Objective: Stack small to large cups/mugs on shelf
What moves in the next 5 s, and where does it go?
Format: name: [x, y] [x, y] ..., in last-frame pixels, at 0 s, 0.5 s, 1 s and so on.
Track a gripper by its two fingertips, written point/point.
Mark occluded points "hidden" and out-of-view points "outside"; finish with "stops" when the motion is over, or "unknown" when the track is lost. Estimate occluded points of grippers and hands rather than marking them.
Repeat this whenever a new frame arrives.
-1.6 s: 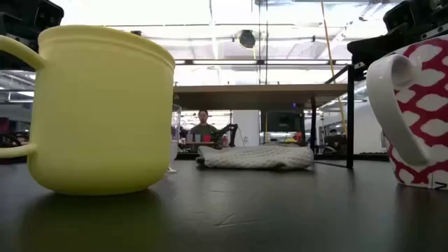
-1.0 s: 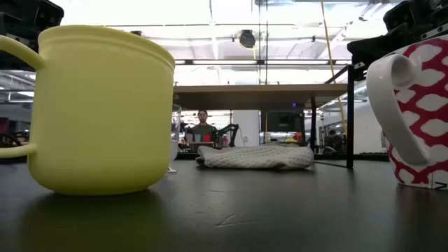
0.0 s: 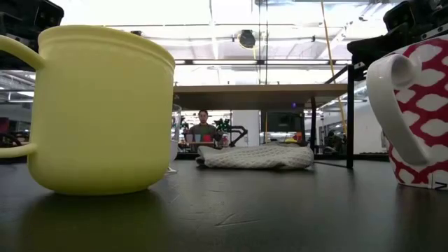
left gripper: [59, 46]/[98, 45] [59, 46]/[98, 45] [59, 46]/[98, 45] [59, 46]/[98, 45] [60, 46]/[99, 45] [61, 46]/[100, 45] [62, 44]/[101, 42] [62, 29]/[103, 28] [64, 9]/[107, 9] outside outside
right gripper: [348, 46]/[389, 48] [348, 46]/[389, 48] [348, 46]/[389, 48] [348, 46]/[389, 48] [348, 46]/[389, 48] [348, 46]/[389, 48] [347, 45]/[388, 47] [348, 44]/[389, 45] [348, 29]/[389, 31] [342, 14]/[386, 17] [342, 5]/[386, 9]

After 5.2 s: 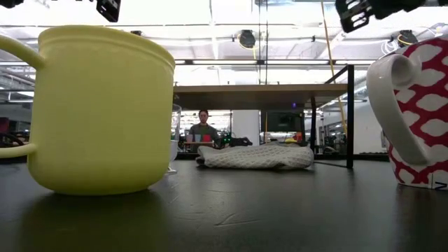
right gripper: [343, 2]/[387, 6] [354, 0]/[399, 2] [376, 24]/[424, 2] [385, 24]/[434, 2] [381, 24]/[427, 4] [370, 37]/[410, 19] [368, 58]/[406, 43] [371, 78]/[409, 65] [372, 86]/[411, 73] [372, 87]/[411, 74] [377, 86]/[405, 75]

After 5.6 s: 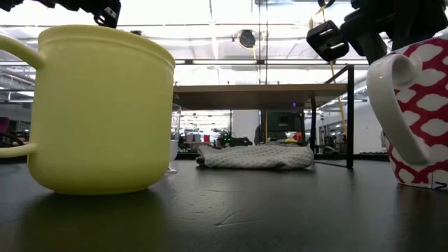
red and white patterned mug: [426, 113] [426, 113] [427, 112] [427, 112] [426, 111] [424, 112] [408, 107] [389, 84] [353, 56] [319, 39] [288, 39]
left gripper: [77, 6]/[120, 5] [72, 12]/[114, 11] [67, 18]/[109, 17] [62, 24]/[103, 22] [57, 35]/[96, 33] [54, 41]/[92, 39] [53, 42]/[90, 41] [52, 43]/[87, 42] stops
right gripper: [384, 84]/[399, 77] [382, 83]/[396, 77] [381, 82]/[393, 77] [379, 81]/[391, 78] [378, 80]/[389, 77] [375, 83]/[386, 79] [364, 74]/[374, 71] [349, 54]/[358, 51] [330, 31]/[338, 29] [309, 18]/[316, 16] [284, 19]/[289, 18]

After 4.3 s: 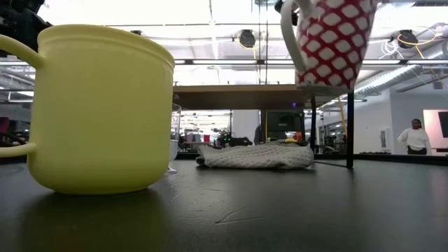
red and white patterned mug: [331, 39] [300, 39] [278, 39] [269, 39] [270, 43] [267, 50] [265, 56] [262, 62] [262, 63] stops
left gripper: [52, 43]/[87, 42] [52, 44]/[86, 44] [52, 46]/[85, 46] [52, 48]/[85, 48] [52, 48]/[85, 48] [52, 49]/[85, 48] [52, 50]/[85, 49] stops
right gripper: [318, 17]/[326, 15] [294, 19]/[300, 18] [276, 21]/[281, 20] [269, 24]/[274, 24] [270, 30]/[275, 30] [268, 38]/[273, 38] [266, 45]/[271, 45] [264, 52]/[270, 52] [263, 54]/[269, 54] stops

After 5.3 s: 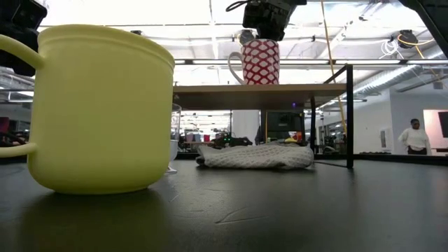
right gripper: [260, 55]/[269, 55] [260, 55]/[270, 55] [260, 54]/[270, 54] [260, 53]/[271, 53] [260, 52]/[272, 52] [260, 44]/[271, 45] [266, 22]/[283, 20] [275, 10]/[290, 13] [290, 7]/[307, 11] [311, 4]/[332, 11] [337, 31]/[361, 34]

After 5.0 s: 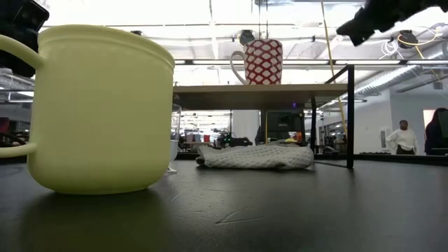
left gripper: [52, 55]/[85, 55] [52, 46]/[85, 45] [53, 31]/[91, 29] outside outside outside outside outside outside outside [225, 6]/[267, 4]
right gripper: [337, 31]/[361, 34] [352, 40]/[380, 41] stops

